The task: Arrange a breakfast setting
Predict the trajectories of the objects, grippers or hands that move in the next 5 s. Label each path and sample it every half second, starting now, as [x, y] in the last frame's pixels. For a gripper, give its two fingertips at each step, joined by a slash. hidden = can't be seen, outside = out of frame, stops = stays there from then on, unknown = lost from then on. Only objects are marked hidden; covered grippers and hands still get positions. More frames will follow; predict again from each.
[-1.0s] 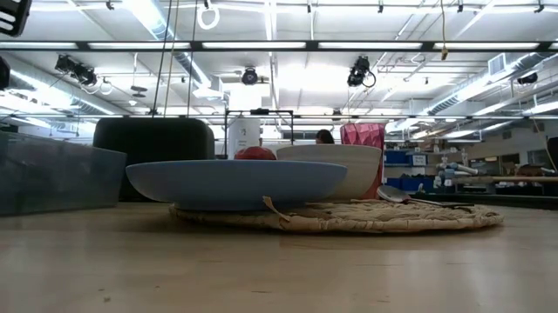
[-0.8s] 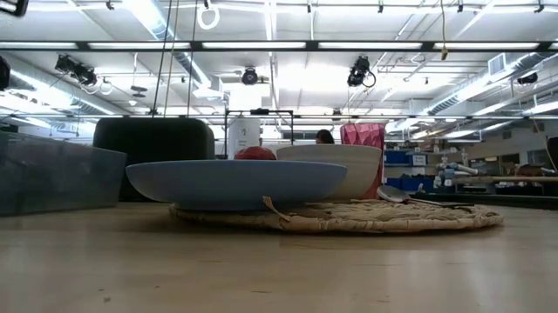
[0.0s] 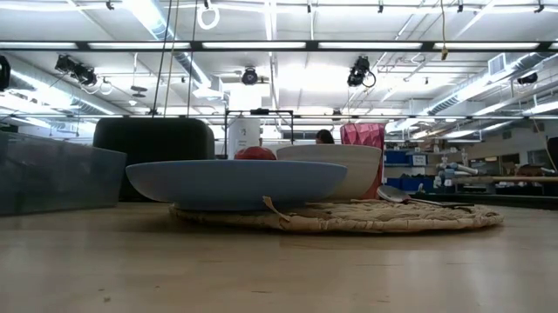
robot's left gripper: outside outside outside outside outside outside outside [169, 29]/[169, 28] [143, 16]/[142, 14] [137, 46]/[135, 44] [135, 40]/[133, 39]
robot's right gripper: outside outside outside outside outside outside [406, 30]/[405, 32] [408, 45]/[408, 46] [423, 54]/[423, 55] [421, 64]/[420, 65] [419, 85]/[419, 86]

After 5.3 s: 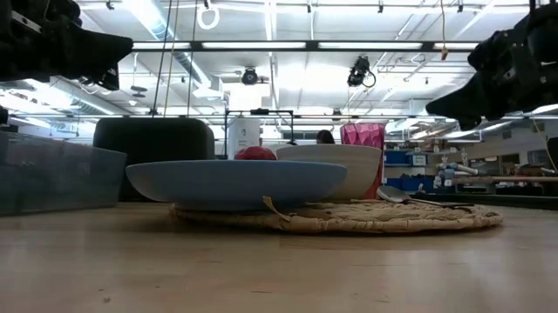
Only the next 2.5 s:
robot's left gripper: [133, 45]/[131, 44] [133, 43]/[131, 41] [132, 65]/[130, 63] stops
robot's right gripper: [424, 109]/[423, 110] [431, 86]/[430, 87] [441, 66]/[440, 67] [440, 76]/[439, 77] stops

